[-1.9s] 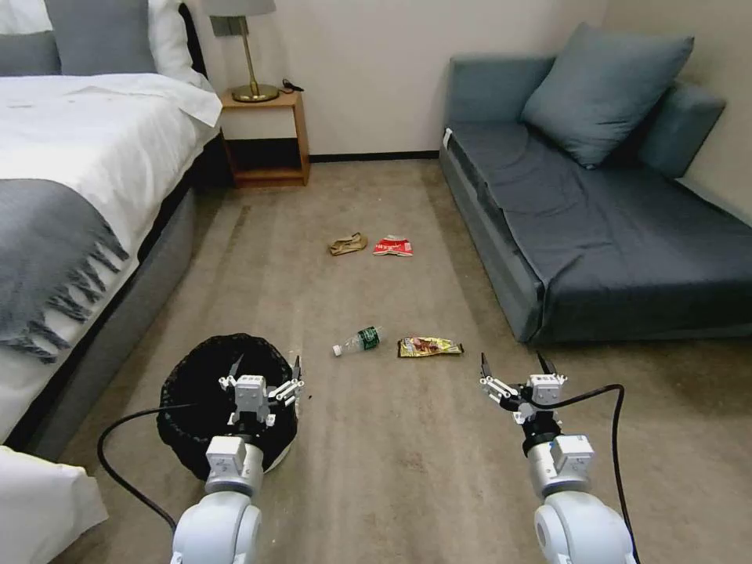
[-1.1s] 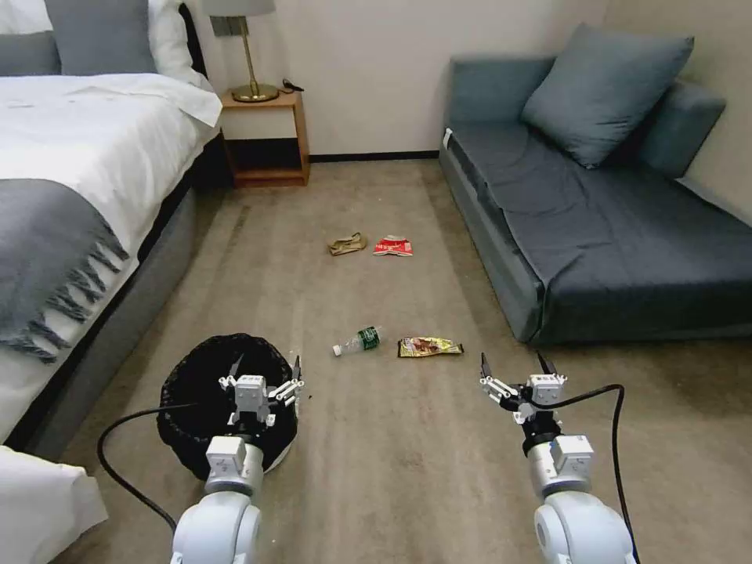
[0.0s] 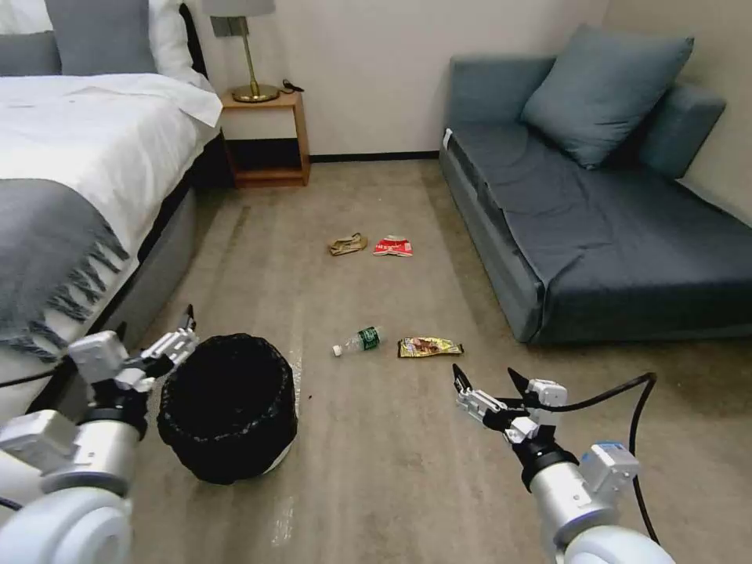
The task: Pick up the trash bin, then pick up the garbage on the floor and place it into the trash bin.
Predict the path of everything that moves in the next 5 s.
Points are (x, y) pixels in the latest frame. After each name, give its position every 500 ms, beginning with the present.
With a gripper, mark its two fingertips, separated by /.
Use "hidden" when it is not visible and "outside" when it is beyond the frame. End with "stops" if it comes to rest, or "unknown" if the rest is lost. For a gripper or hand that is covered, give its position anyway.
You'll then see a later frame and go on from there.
trash bin with black liner: (228, 408) (228, 408) (228, 408) (228, 408) (228, 408) (228, 408) (226, 409) (217, 413) (184, 409) (159, 410) (157, 415)
robot's left gripper: (127, 327)/(190, 309) (114, 343)/(176, 322) (136, 389)/(180, 361) (144, 403)/(184, 372) (147, 415)/(189, 381) (150, 427)/(192, 393) (159, 431)/(189, 408) (167, 424)/(174, 418) (125, 407)/(127, 406) (84, 410)/(86, 409) (87, 411)/(90, 411)
robot's right gripper: (511, 371)/(457, 366) (515, 371)/(461, 367) (512, 369)/(457, 369) (530, 371)/(475, 369) (528, 371)/(473, 369) (523, 370)/(468, 369) (493, 389)/(440, 391) (496, 386)/(442, 389) (489, 389)/(437, 390) (477, 382)/(428, 378) (479, 384)/(431, 380)

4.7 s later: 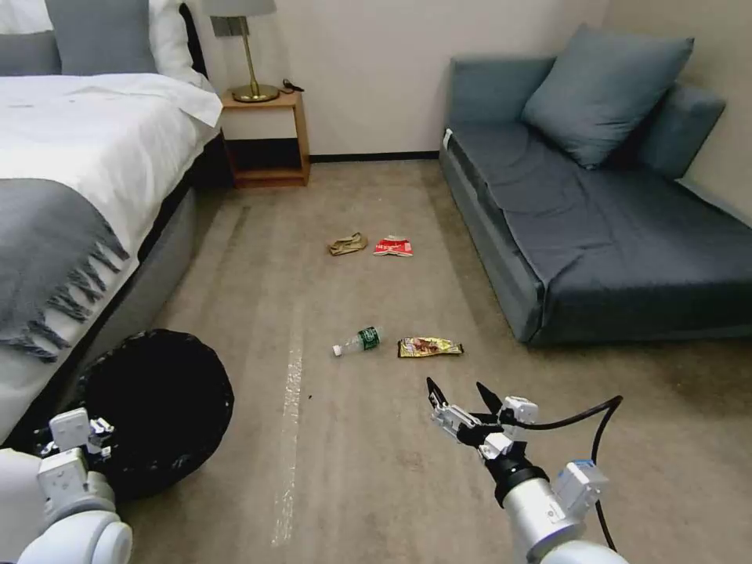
trash bin with black liner: (155, 414) (158, 416) (160, 417) (160, 417) (161, 417) (160, 418) (160, 420) (158, 417) (159, 418) (160, 425) (158, 431)
clear plastic bottle with green label: (361, 341) (360, 344) (360, 353) (360, 372) (360, 390) (358, 416) (356, 442) (356, 459) (356, 468) stops
yellow snack wrapper: (429, 347) (430, 350) (431, 359) (433, 378) (436, 397) (439, 422) (443, 448) (446, 466) (448, 475) stops
crumpled brown paper bag: (348, 244) (347, 247) (346, 252) (346, 262) (345, 271) (344, 284) (342, 296) (341, 305) stops
robot's left gripper: (86, 408)/(88, 407) (89, 413)/(92, 412) (94, 414)/(97, 413) (97, 416)/(99, 415) (97, 416)/(99, 415) (98, 415)/(100, 414) (95, 416)/(98, 415) (96, 417)/(98, 416) (94, 411)/(96, 410) (93, 418)/(95, 417) (92, 422)/(94, 421)
robot's right gripper: (479, 386)/(431, 380) (479, 383)/(429, 380) (481, 382)/(431, 380) (481, 386)/(431, 385) (478, 389)/(428, 389) (476, 393)/(426, 393) (474, 396)/(424, 397) (474, 394)/(426, 398) (464, 370)/(426, 394) (399, 382)/(387, 425) (359, 415)/(360, 463)

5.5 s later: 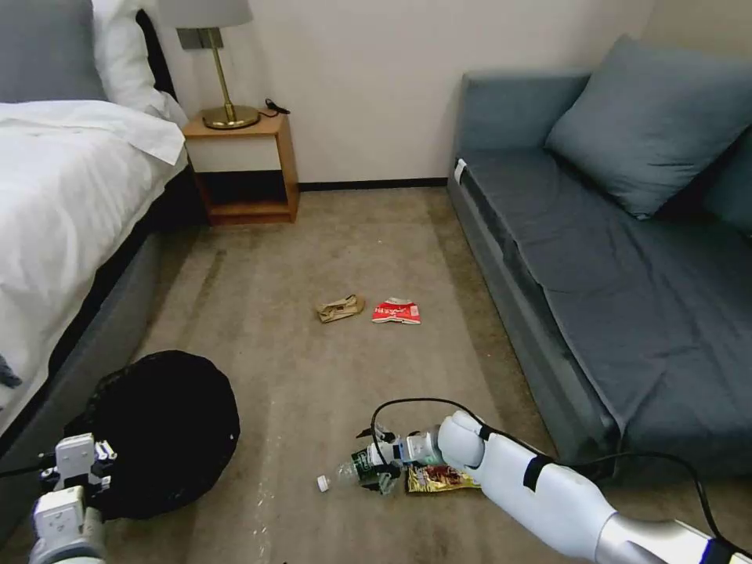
trash bin with black liner: (159, 435) (161, 439) (163, 440) (163, 441) (168, 437) (175, 431) (183, 425) stops
clear plastic bottle with green label: (356, 468) (356, 468) (354, 468) (348, 449) (308, 429) (246, 415) (184, 401) hidden hidden hidden hidden
robot's left gripper: (92, 425)/(95, 424) (95, 429)/(98, 428) (96, 430)/(99, 430) (95, 432)/(98, 431) (98, 431)/(101, 431) (117, 422)/(119, 421) stops
robot's right gripper: (359, 438)/(364, 485) (357, 441)/(362, 488) (358, 446)/(362, 479) (356, 448)/(358, 461) (327, 390)/(325, 401) (226, 373)/(218, 386) (178, 401)/(168, 415) (201, 410)/(189, 431) (239, 387)/(213, 436) (341, 390)/(331, 437) (412, 429)/(409, 473)

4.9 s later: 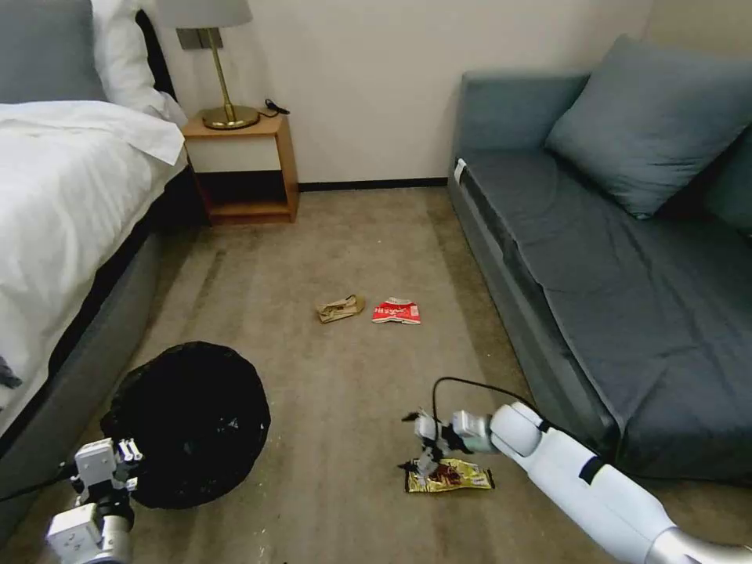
yellow snack wrapper: (448, 475) (449, 476) (446, 472) (440, 462) (423, 444) (334, 383) (288, 382) (253, 396) (222, 407) (213, 411) hidden
robot's right gripper: (404, 421)/(401, 466) (433, 445)/(432, 490) (438, 447)/(437, 482) (432, 455)/(432, 467) (428, 450)/(428, 450) (328, 368)/(328, 368) (210, 365)/(210, 366) (214, 391)/(214, 391) (218, 377)/(206, 389) (189, 371)/(150, 412) (240, 333)/(196, 370)

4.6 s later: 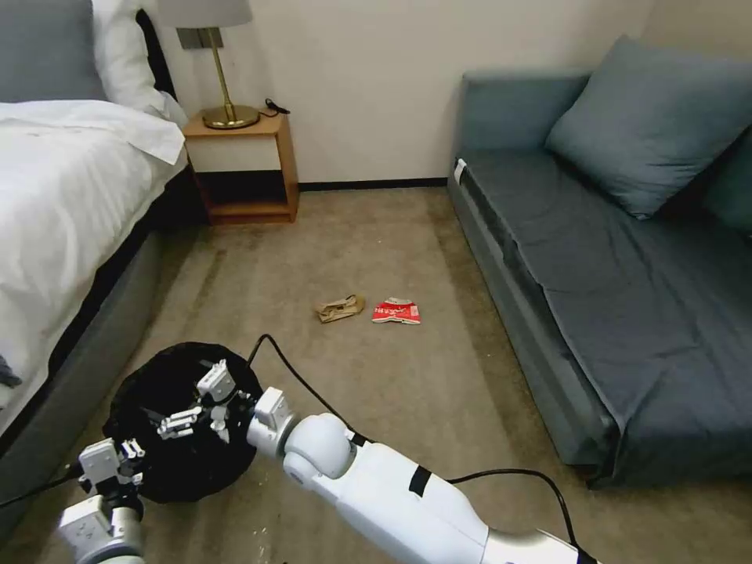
trash bin with black liner: (184, 422) (178, 420) (173, 419) (170, 422) stops
crumpled brown paper bag: (341, 309) (341, 309) (341, 309) (341, 309) (340, 311) (339, 318) (338, 328) (337, 342) (335, 361) (333, 381) (331, 402)
robot's left gripper: (123, 424)/(126, 423) (115, 421)/(117, 420) (107, 421)/(109, 420) (104, 424)/(106, 423) (106, 422)/(108, 421) (107, 422)/(110, 421) (108, 423)/(111, 422) (106, 424)/(108, 423) stops
robot's right gripper: (186, 366)/(143, 411) (263, 331)/(221, 365) (343, 343)/(308, 369) (344, 333)/(309, 357) (344, 337)/(310, 361) (345, 344)/(310, 369) (346, 345)/(312, 370) (343, 347)/(310, 372) (341, 349)/(307, 376) (335, 348)/(302, 376) (335, 353)/(303, 381)

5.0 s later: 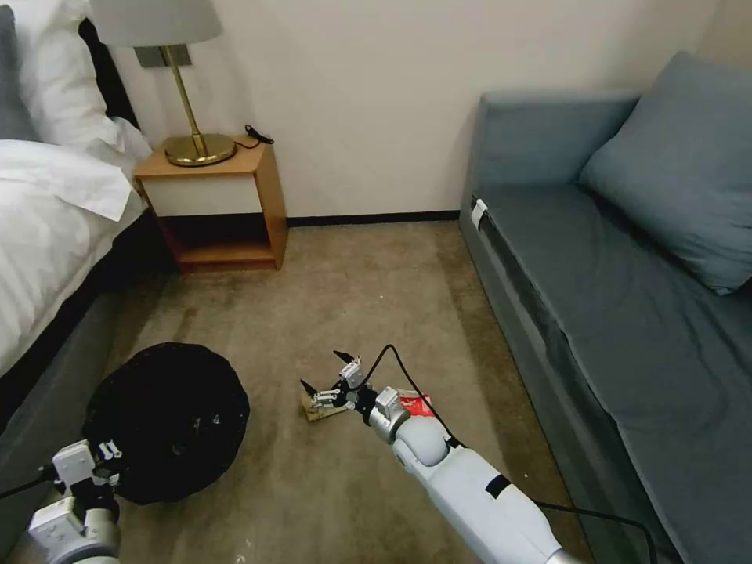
crumpled brown paper bag: (331, 402) (331, 407) (330, 411) (330, 412) (330, 412) (328, 414) (295, 398) (241, 371) (188, 344) (163, 369) (163, 396)
robot's left gripper: (101, 425)/(104, 425) (100, 423)/(102, 422) (96, 428)/(98, 427) (99, 423)/(101, 422) (99, 424)/(102, 423) (102, 422)/(104, 421) (104, 424)/(107, 423) (102, 424)/(104, 423) (110, 415)/(112, 414) stops
robot's right gripper: (335, 353)/(303, 381) (325, 357)/(300, 394) (323, 364)/(310, 402) (346, 380)/(340, 418) (347, 389)/(342, 420) (348, 402)/(346, 414) (342, 406)/(342, 406) (331, 350)/(331, 350) (231, 336)/(231, 336) (200, 399)/(200, 399) (197, 385)/(186, 402)

